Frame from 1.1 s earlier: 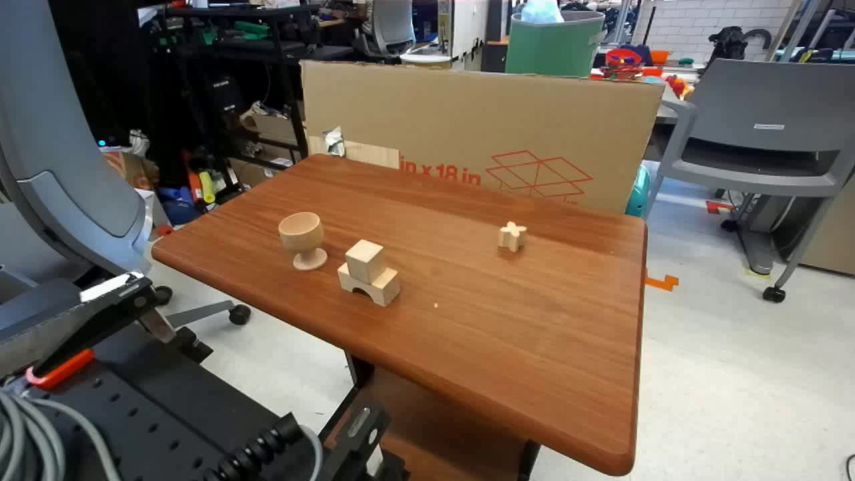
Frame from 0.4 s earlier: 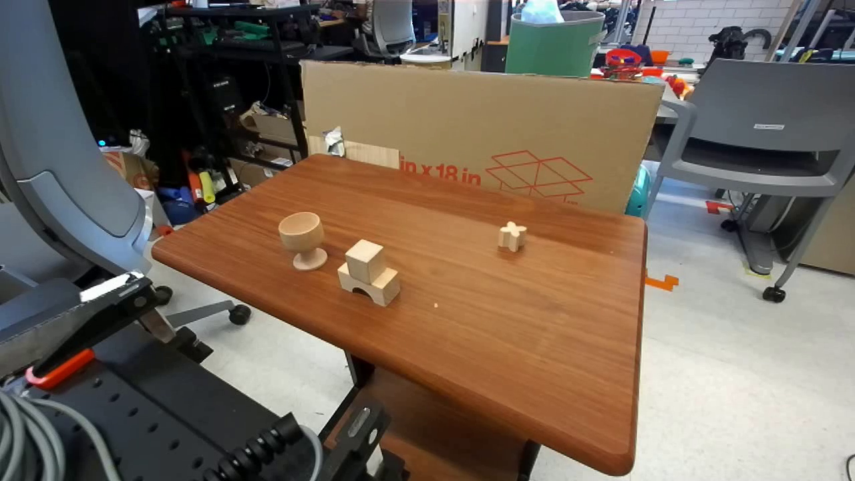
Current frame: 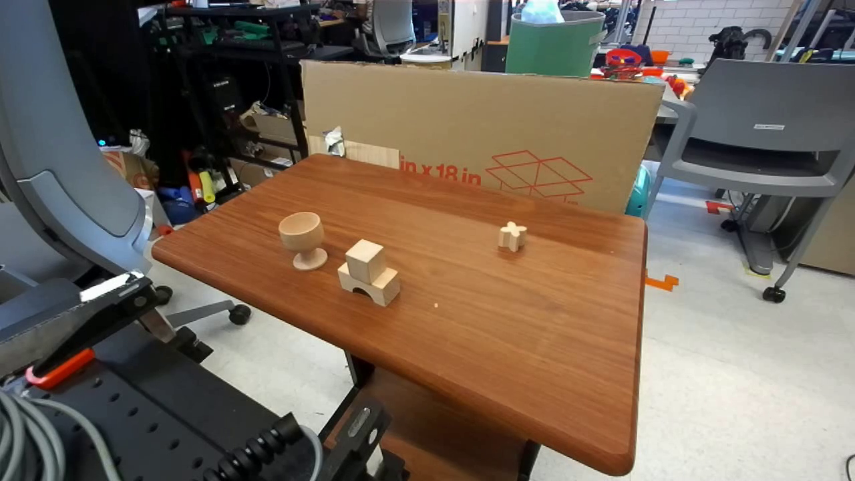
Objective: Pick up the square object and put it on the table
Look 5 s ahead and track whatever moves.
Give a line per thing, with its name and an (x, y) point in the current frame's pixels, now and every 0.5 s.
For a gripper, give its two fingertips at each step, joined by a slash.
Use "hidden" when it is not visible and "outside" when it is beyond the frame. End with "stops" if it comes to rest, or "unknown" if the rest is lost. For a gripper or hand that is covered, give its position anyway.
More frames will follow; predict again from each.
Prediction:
wooden cube: (365, 261) (365, 261) (365, 261) (365, 261) (365, 261) (365, 261) (365, 261) (365, 261) (366, 260) (369, 259) (379, 226)
gripper: outside outside outside outside (278, 70)/(181, 70) (340, 143)/(249, 136) (359, 205)/(273, 193) (385, 230)/(306, 216) (396, 252)/(323, 238) (385, 264)/(345, 256) (391, 236)/(366, 231)

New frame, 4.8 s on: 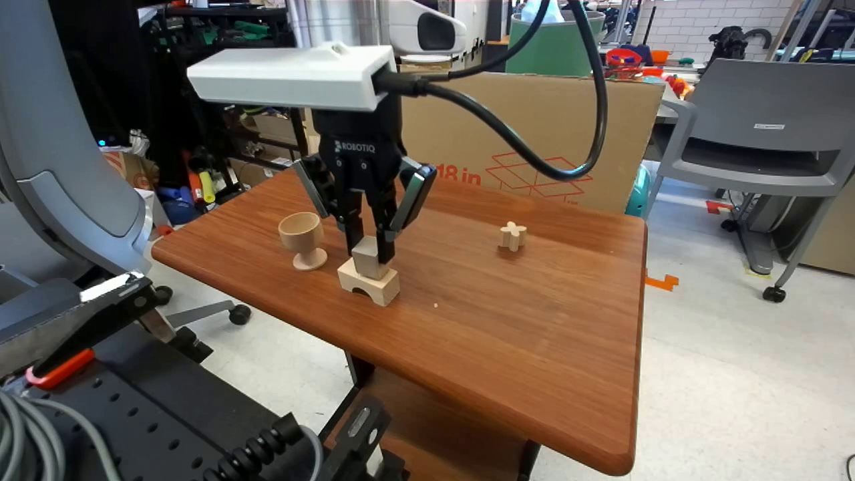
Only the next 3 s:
wooden cube: (370, 258) (392, 182) (419, 164) (426, 187) (431, 205) (432, 214) (432, 216)
gripper: (384, 259)/(358, 253) (408, 180)/(382, 175) (433, 167)/(408, 163) (442, 197)/(421, 192) (441, 208)/(422, 203) (443, 218)/(423, 213) (460, 203)/(413, 192)

